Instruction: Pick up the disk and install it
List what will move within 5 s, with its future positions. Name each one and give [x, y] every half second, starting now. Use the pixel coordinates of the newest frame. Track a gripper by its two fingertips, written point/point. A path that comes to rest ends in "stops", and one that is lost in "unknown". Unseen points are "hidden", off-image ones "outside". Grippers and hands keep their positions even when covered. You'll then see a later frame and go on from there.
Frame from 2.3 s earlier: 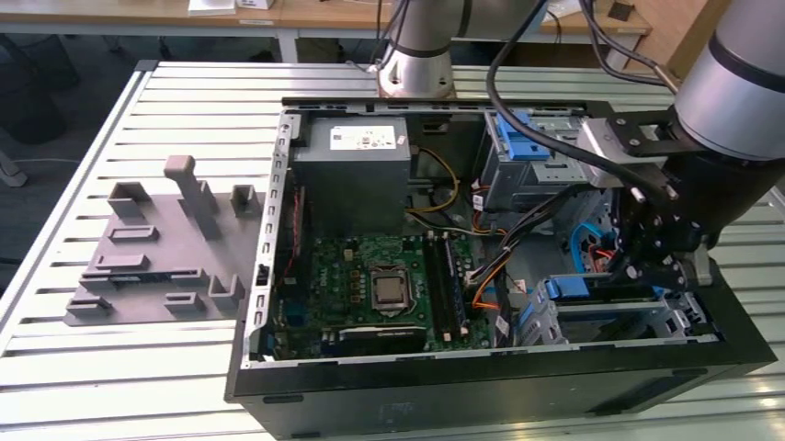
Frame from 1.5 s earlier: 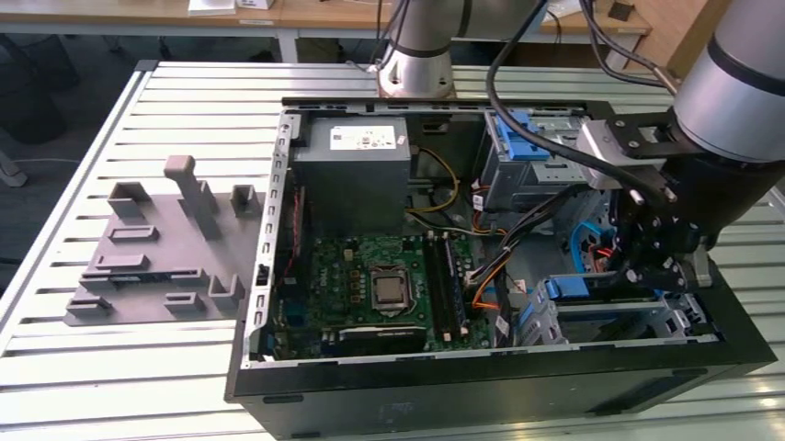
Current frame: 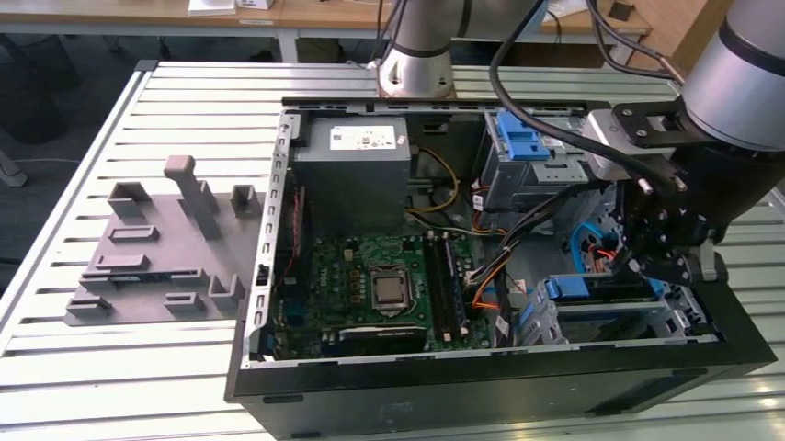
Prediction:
gripper: [625, 270]/[625, 270] [625, 269]/[626, 270] [626, 269]/[626, 270] [628, 267]/[628, 268] [631, 263]/[632, 263] [636, 258]/[636, 258] [635, 255]/[635, 255] [626, 254]/[626, 254] [625, 248]/[625, 249] [620, 241]/[620, 241] [616, 235]/[616, 236]

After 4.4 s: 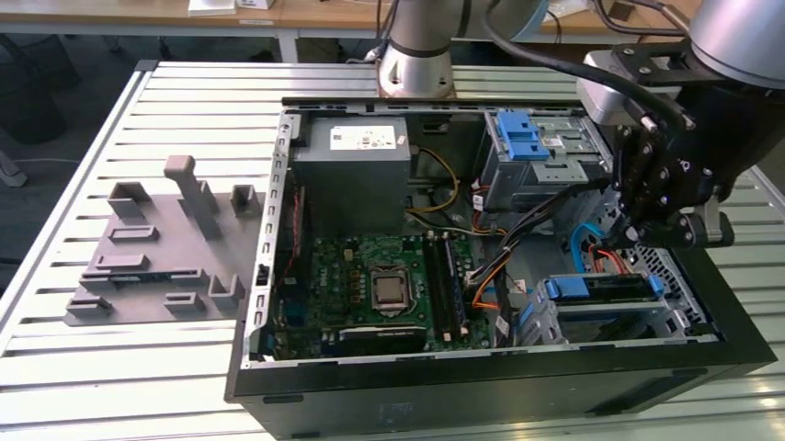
gripper: [621, 242]/[622, 243] [617, 236]/[617, 236] [614, 233]/[614, 233] [611, 230]/[614, 236] [608, 229]/[615, 242] [605, 232]/[612, 245] [603, 234]/[610, 246] [604, 237]/[607, 242] [602, 236]/[604, 241] [603, 246]/[606, 252] [604, 252]/[607, 257]

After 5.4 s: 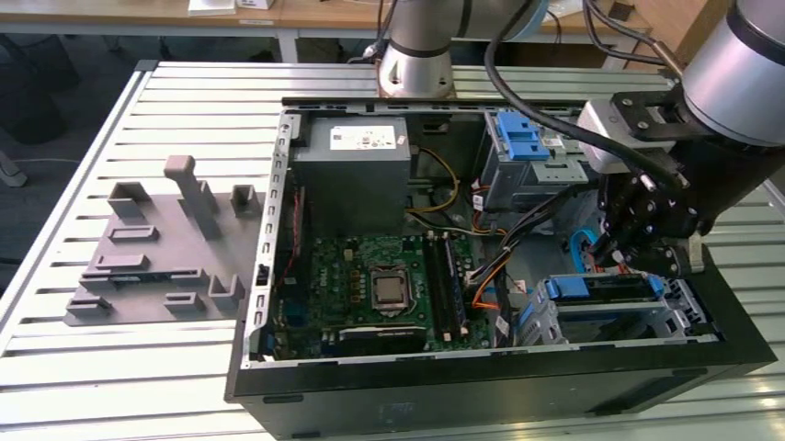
gripper: [604, 254]/[606, 259] [605, 259]/[607, 265] [606, 262]/[608, 268] [607, 266]/[610, 272] [608, 268]/[610, 274] stops

